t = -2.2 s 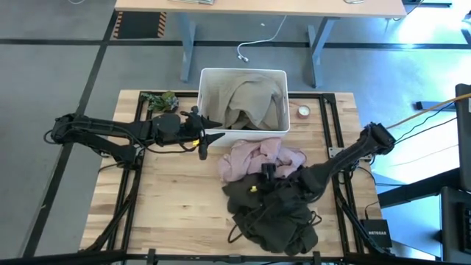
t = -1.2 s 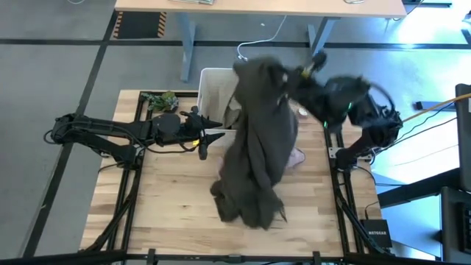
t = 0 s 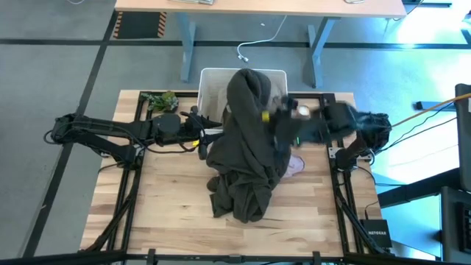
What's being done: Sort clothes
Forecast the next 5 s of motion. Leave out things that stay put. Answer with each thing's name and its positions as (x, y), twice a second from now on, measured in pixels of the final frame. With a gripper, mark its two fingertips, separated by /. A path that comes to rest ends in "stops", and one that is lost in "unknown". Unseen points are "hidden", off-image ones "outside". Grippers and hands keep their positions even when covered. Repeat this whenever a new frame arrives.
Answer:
dark gray garment: (249, 147) (249, 147) (249, 147) (249, 147) (249, 146) (248, 144) (248, 142) (248, 140) stops
robot's right gripper: (260, 132)/(263, 120) (273, 204)/(271, 193) (259, 204)/(255, 197) (251, 195)/(249, 192) (248, 178)/(248, 178) (265, 105)/(265, 105) (261, 53)/(261, 53) (243, 86)/(246, 83) (256, 78)/(263, 69) (278, 131)/(282, 118) (289, 163)/(292, 152)

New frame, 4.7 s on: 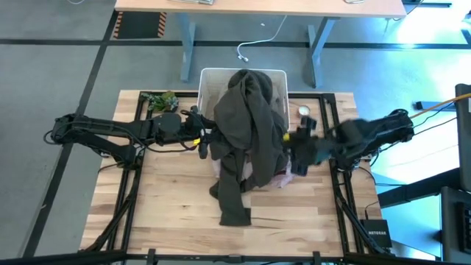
dark gray garment: (248, 138) (248, 138) (247, 136) (242, 129) (246, 129) (246, 131) (247, 131) (247, 131) (247, 131) (245, 127) (243, 123)
robot's right gripper: (283, 151)/(286, 139) (277, 177)/(279, 166) (257, 169)/(259, 158) (254, 98)/(263, 87) (255, 92)/(263, 84) (254, 104)/(261, 94) (268, 136)/(273, 125) (270, 176)/(273, 166) (255, 161)/(258, 154) (247, 144)/(247, 143) (252, 78)/(252, 78)

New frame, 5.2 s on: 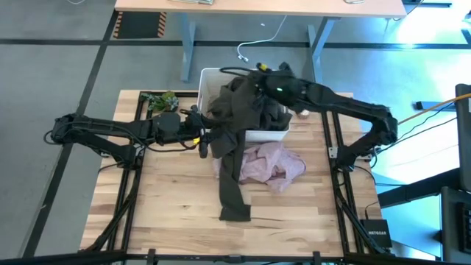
robot's right gripper: (256, 78)/(256, 77) (244, 104)/(245, 103) (248, 100)/(252, 95) (251, 136)/(256, 125) (252, 186)/(253, 174) (247, 209)/(244, 197) (243, 197)/(242, 187) (236, 196)/(236, 185) (230, 192)/(230, 183) (227, 184)/(227, 183) (235, 132)/(235, 132)

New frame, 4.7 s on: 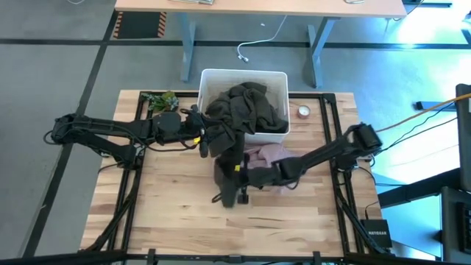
dark gray garment: (240, 124) (242, 113) (246, 107) stops
pink shirt: (261, 166) (261, 166) (261, 166) (261, 166) (261, 166) (261, 166) (261, 166) (260, 166) (259, 167) (255, 171) (244, 173)
robot's right gripper: (223, 177)/(223, 177) (249, 92)/(249, 92) (260, 66)/(262, 65) (263, 76)/(272, 68) (273, 72)/(283, 64) (275, 101)/(282, 93) (269, 160)/(272, 150) (266, 159)/(269, 150) (261, 164)/(266, 149) (259, 172)/(262, 158) (249, 175)/(250, 172)

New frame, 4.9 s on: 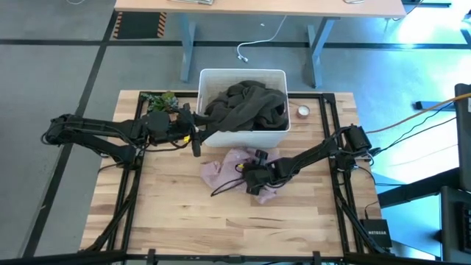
pink shirt: (244, 173) (244, 173) (245, 172) (248, 170) (252, 145) (256, 80) (251, 87) (250, 100) stops
robot's right gripper: (248, 176)/(250, 170) (249, 175)/(250, 172) (250, 173)/(250, 171) (253, 171)/(253, 168) (262, 142)/(264, 139) (279, 62)/(281, 60) (248, 71)/(250, 69) (252, 96)/(259, 89) (267, 92)/(277, 78) (285, 115)/(287, 107) (289, 129)/(289, 129)

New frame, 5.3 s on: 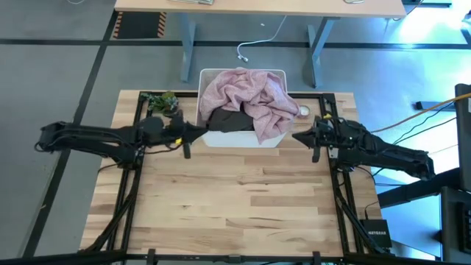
robot's left gripper: (210, 130)/(210, 130) (200, 139)/(200, 139) (190, 142)/(190, 142) (187, 142)/(187, 143) (186, 143)/(186, 144) (183, 141)/(183, 141) (183, 147)/(183, 148) stops

